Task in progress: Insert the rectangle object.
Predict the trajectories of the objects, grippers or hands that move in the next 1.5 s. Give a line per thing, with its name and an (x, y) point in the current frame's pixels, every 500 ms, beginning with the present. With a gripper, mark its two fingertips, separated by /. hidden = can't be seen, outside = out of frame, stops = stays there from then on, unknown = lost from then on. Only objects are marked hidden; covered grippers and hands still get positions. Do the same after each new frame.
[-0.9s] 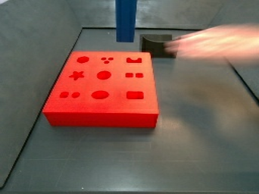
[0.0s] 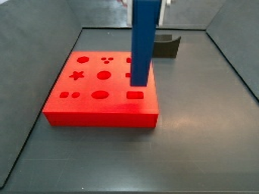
blue rectangular peg: (143, 41) (144, 60) (138, 64) (138, 80)
robot gripper: (129, 25)/(160, 26) (132, 49)/(159, 50) (126, 55)/(153, 56) (127, 72)/(151, 72)

